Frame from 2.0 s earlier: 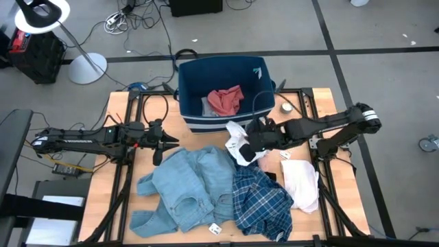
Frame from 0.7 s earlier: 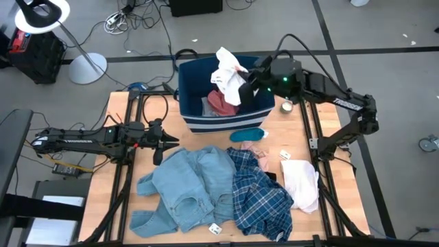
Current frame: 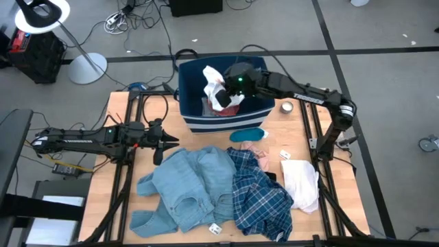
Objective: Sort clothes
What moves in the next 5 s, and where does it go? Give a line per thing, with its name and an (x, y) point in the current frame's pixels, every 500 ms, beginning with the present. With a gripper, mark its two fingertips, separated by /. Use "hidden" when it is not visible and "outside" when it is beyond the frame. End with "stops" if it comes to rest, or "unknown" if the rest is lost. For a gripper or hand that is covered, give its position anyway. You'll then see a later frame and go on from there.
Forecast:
crumpled white garment: (220, 89) (222, 103) stops
robot's right gripper: (222, 85)/(223, 84) (225, 90)/(229, 86) (239, 98)/(244, 92) (257, 118)/(261, 111) (269, 134)/(275, 129) (273, 142)/(280, 139) (263, 141)/(269, 136) (261, 135)/(266, 130) (259, 135)/(263, 132) (261, 138)/(261, 138) (265, 133)/(265, 133)

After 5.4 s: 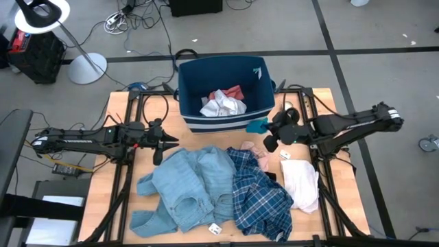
teal sock: (258, 126) (255, 118) (249, 106) (237, 88) (227, 76) (233, 90) (241, 105) stops
robot's right gripper: (265, 125)/(265, 125) (262, 115)/(262, 115) (254, 101)/(254, 101) (239, 81)/(239, 81) (229, 72)/(230, 71) (231, 78)/(236, 74) (243, 93)/(249, 86) (259, 110)/(265, 103) (269, 133)/(275, 127) (287, 151)/(293, 144) (298, 170)/(302, 163)

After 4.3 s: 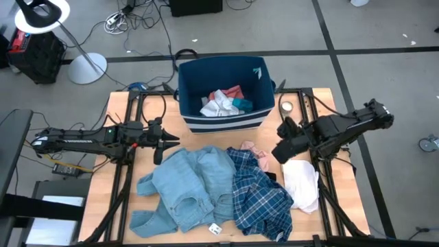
pinkish-white garment: (300, 184) (300, 184) (300, 184) (300, 184) (300, 183) (300, 180) (291, 163) (274, 136) (256, 120) (235, 96) (234, 79)
robot's right gripper: (279, 145)/(285, 139) (295, 163)/(300, 156) (300, 178)/(303, 171) (299, 180)/(303, 174) (299, 175)/(299, 174) (299, 167)/(299, 167) (294, 150)/(294, 150) (283, 127)/(283, 127) (258, 103)/(258, 103) (234, 65)/(234, 65) (232, 55)/(233, 55)

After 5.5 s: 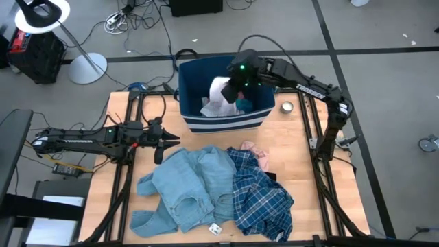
blue plaid shirt: (260, 198) (260, 198) (260, 198) (260, 198) (260, 198) (260, 198) (260, 198) (260, 198) (261, 198) (261, 193) (259, 185)
small pink garment: (255, 156) (255, 156) (255, 156) (255, 156) (255, 156) (255, 156) (255, 156) (255, 156) (255, 156) (253, 153) (250, 147)
robot's right gripper: (227, 85)/(228, 84) (226, 96)/(230, 91) (238, 97)/(244, 89) (256, 121)/(262, 111) (264, 156)/(270, 145) (271, 180)/(277, 169) (270, 185)/(275, 175) (267, 189)/(271, 179) (264, 201)/(267, 192) (266, 193)/(269, 185) (257, 180)/(261, 172)

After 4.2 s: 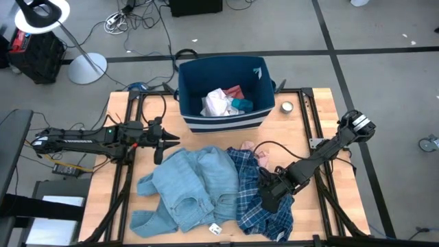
blue plaid shirt: (262, 198) (260, 190) (258, 182) (256, 176) (254, 172) (252, 164) (249, 152) (243, 135) (237, 120) (233, 105) (231, 95)
small pink garment: (255, 156) (252, 151) (248, 145) (246, 140) (246, 140) hidden hidden hidden hidden (246, 140) (246, 140)
robot's left gripper: (180, 138)/(180, 142) (180, 138)/(180, 142) (181, 136)/(181, 140) (181, 136)/(181, 140) (179, 141)/(180, 145) (175, 145)/(176, 149) (174, 146)/(175, 150) (174, 146)/(175, 150) (176, 145)/(177, 148) stops
robot's right gripper: (266, 198)/(270, 189) (262, 191)/(266, 183) (256, 171)/(260, 164) (257, 165)/(258, 164) (256, 160)/(256, 160) (257, 146)/(257, 145) (255, 125)/(256, 125) (252, 99)/(253, 99) (246, 92)/(247, 92) (246, 60)/(246, 59) (254, 30)/(254, 30)

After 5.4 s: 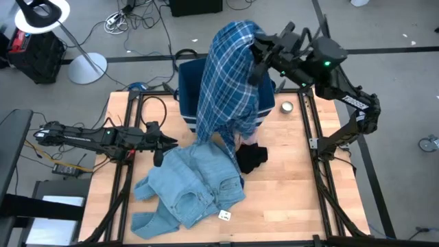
blue plaid shirt: (228, 90) (220, 99) (218, 105) (216, 114) (217, 117) stops
robot's left gripper: (177, 141)/(178, 145) (179, 134)/(180, 137) (183, 135)/(184, 139) (184, 136)/(184, 140) (181, 133)/(182, 137) (181, 133)/(182, 137) (180, 134)/(181, 138) (179, 141)/(179, 145) (178, 146)/(178, 146) (176, 138)/(176, 138) (187, 139)/(187, 139)
robot's right gripper: (244, 35)/(245, 34) (231, 56)/(231, 55) (224, 60)/(225, 59) (220, 75)/(220, 75) (227, 84)/(229, 83) (230, 85)/(234, 80) (247, 97)/(251, 90) (259, 126)/(263, 117) (249, 149)/(253, 141) (243, 140)/(243, 140) (225, 143)/(226, 142)

